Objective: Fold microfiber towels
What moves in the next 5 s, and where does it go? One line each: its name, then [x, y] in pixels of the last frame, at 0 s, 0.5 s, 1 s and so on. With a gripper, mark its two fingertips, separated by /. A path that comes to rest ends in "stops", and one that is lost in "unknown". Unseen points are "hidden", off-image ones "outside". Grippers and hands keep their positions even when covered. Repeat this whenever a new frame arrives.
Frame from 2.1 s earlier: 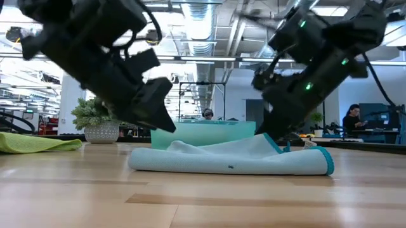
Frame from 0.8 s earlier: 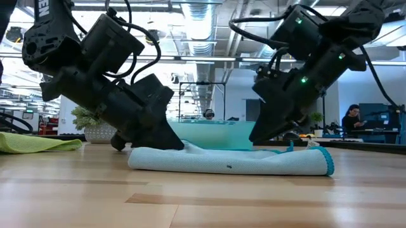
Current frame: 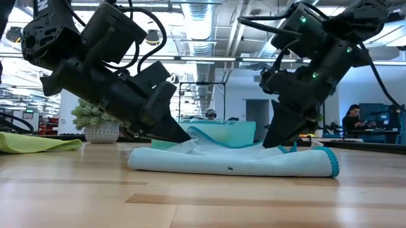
light blue microfiber towel with teal trim: [233, 157] [233, 151] [233, 136] [282, 99] [282, 130] [274, 143] [269, 152] [268, 154] [266, 155] stops
robot's left gripper: [188, 142]/[188, 142] [188, 142]/[188, 142] [209, 85]/[209, 85] outside [210, 78]/[210, 78] [198, 116]/[198, 116] [199, 117]/[199, 117] [191, 128]/[195, 131] [189, 121]/[199, 125] [183, 144]/[189, 149] [183, 144]/[188, 148]
robot's right gripper: [265, 148]/[268, 150] [256, 151]/[259, 152] [265, 96]/[265, 96] outside [319, 54]/[317, 57] [281, 111]/[281, 112] [277, 116]/[277, 116] [271, 122]/[271, 123] stops

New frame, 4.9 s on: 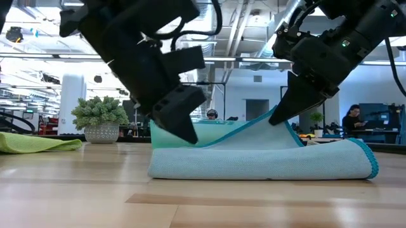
light blue microfiber towel with teal trim: [264, 156] [267, 156] [271, 157] [271, 157] [272, 157] [273, 157] [270, 163] stops
robot's left gripper: [189, 138]/[194, 142] [177, 147]/[181, 152] [177, 146]/[179, 149] [179, 127]/[179, 127] [217, 185]/[217, 185] [215, 186]/[215, 187] [214, 187]/[214, 188] [230, 120]/[230, 120] [180, 147]/[180, 147] [185, 134]/[185, 134] [172, 162]/[172, 162]
robot's right gripper: [271, 124]/[271, 124] [270, 124]/[270, 124] [270, 124]/[270, 124] [270, 124]/[270, 124] [270, 124]/[270, 124] [263, 123]/[264, 123] [273, 119]/[276, 118] [344, 98]/[324, 104] [338, 173]/[331, 173] [317, 124]/[314, 125] [353, 179]/[348, 180]

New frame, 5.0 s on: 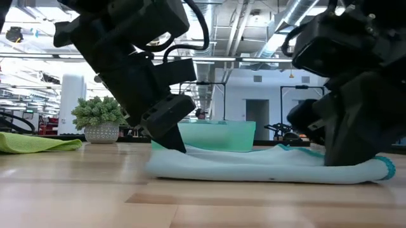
light blue microfiber towel with teal trim: [269, 165] [250, 163] [240, 161] [225, 159] [228, 159] [231, 160] [246, 159] [252, 159] stops
robot's left gripper: [172, 162]/[172, 162] [183, 139]/[183, 140] [178, 159]/[178, 159] [196, 137]/[196, 137] [201, 143]/[201, 143] [191, 149]/[191, 149] [175, 160]/[175, 160] [203, 119]/[204, 119] [193, 149]/[193, 150] [191, 149]/[191, 149] [203, 131]/[204, 131]
robot's right gripper: [353, 179]/[348, 180] [270, 135]/[270, 135] [260, 159]/[260, 159] [280, 134]/[279, 134] [323, 150]/[321, 150] [257, 151]/[257, 151] [279, 159]/[279, 159] [289, 155]/[288, 155] [294, 149]/[293, 149] [265, 151]/[265, 151] [277, 127]/[277, 127]

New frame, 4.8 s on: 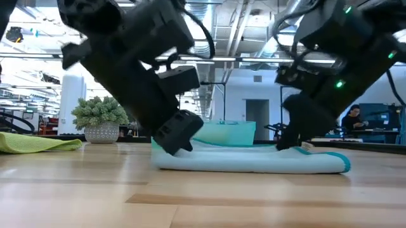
light blue microfiber towel with teal trim: [251, 159] [253, 159] [256, 160] [259, 160] [261, 160] [271, 162] [279, 145] [271, 132] [253, 135] [249, 140] [247, 140]
robot's left gripper: [189, 150]/[189, 150] [195, 143]/[195, 143] [188, 154]/[189, 154] [186, 154]/[186, 154] [188, 152]/[188, 152] [162, 152]/[163, 153] [118, 146]/[118, 146] [125, 126]/[125, 126] [131, 127]/[131, 128] [132, 128]/[132, 128] [143, 140]/[143, 141]
robot's right gripper: [278, 150]/[278, 149] [264, 96]/[262, 98] [228, 179]/[221, 168] [231, 127]/[225, 126] [231, 176]/[226, 169] [251, 174]/[249, 173] [279, 141]/[276, 140] [244, 72]/[244, 72] [218, 114]/[218, 114] [212, 133]/[212, 133] [224, 112]/[224, 112]

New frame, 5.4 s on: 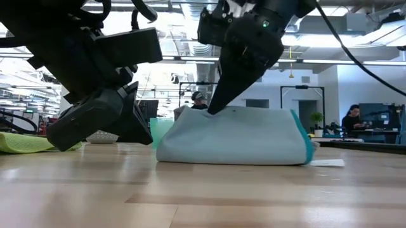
light blue microfiber towel with teal trim: [236, 137] [233, 139] [230, 152] [230, 152] [230, 152] [229, 153] [228, 153] [248, 159] [252, 160] [246, 161] [249, 163]
robot's left gripper: [149, 141]/[149, 141] [147, 141]/[147, 141] [147, 141]/[147, 142] [156, 93]/[156, 94] [215, 120]/[215, 120] [177, 146]/[178, 146] [180, 150]/[180, 150] [198, 78]/[198, 78] [181, 115]/[181, 115] [184, 133]/[185, 136] [183, 147]/[183, 150]
robot's right gripper: [211, 113]/[211, 113] [208, 118]/[208, 118] [211, 120]/[213, 118] [242, 126]/[243, 124] [255, 109]/[255, 110] [253, 150]/[254, 151] [257, 148]/[257, 149] [290, 112]/[287, 116] [295, 141]/[290, 143] [288, 164]/[282, 162] [294, 158]/[288, 157]

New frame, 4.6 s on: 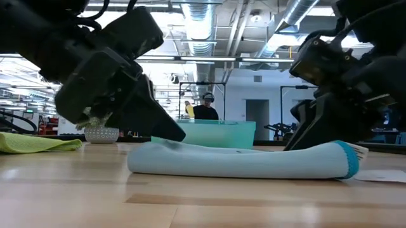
light blue microfiber towel with teal trim: [245, 161] [250, 164] [256, 166] [269, 160] [265, 151] [262, 143] [258, 120] [265, 124] [275, 138] [284, 147] [291, 154]
robot's left gripper: [183, 135]/[184, 138] [183, 151]/[183, 153] [175, 160]/[175, 160] [196, 116]/[196, 116] [194, 92]/[194, 92] [188, 100]/[188, 100] [187, 93]/[187, 93] [179, 64]/[179, 64] [195, 96]/[195, 96] [198, 100]/[200, 102] [204, 98]/[209, 100]
robot's right gripper: [291, 161]/[284, 160] [296, 158]/[289, 157] [301, 124]/[293, 126] [311, 140]/[291, 142] [315, 143]/[299, 144] [296, 118]/[294, 119] [298, 78]/[296, 80] [337, 37]/[334, 40] [319, 118]/[318, 119] [328, 133]/[327, 134] [306, 138]/[305, 138]

